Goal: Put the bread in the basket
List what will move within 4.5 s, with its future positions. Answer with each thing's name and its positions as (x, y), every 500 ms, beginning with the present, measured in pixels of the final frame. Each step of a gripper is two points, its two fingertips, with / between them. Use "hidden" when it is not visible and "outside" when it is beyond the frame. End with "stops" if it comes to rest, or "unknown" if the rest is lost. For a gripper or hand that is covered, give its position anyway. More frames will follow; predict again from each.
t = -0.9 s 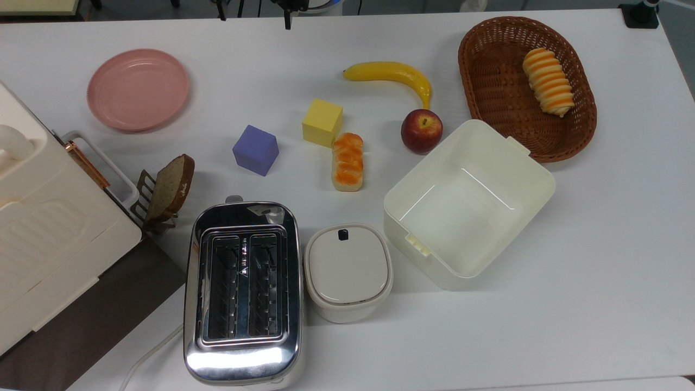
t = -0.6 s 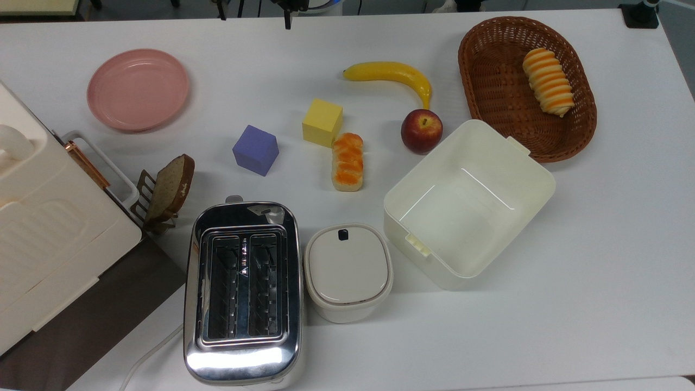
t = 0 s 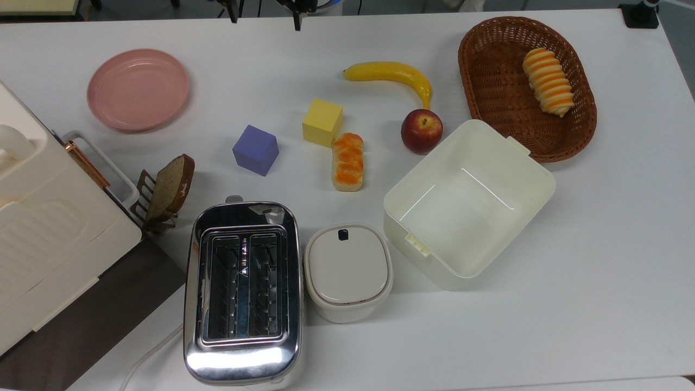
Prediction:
rectangular golden bread roll: (347, 162) (347, 162) (347, 162) (347, 162) (346, 161) (336, 148) (379, 103) (474, 75) (493, 92) (491, 95)
gripper: (241, 20)/(297, 27) (269, 62)/(322, 75) (306, 120)/(354, 134) (324, 149)/(369, 160) (325, 162)/(366, 172) (328, 153)/(343, 156) (373, 109)/(384, 111) (477, 72)/(492, 74) (485, 62)/(528, 68) (430, 53)/(477, 64)

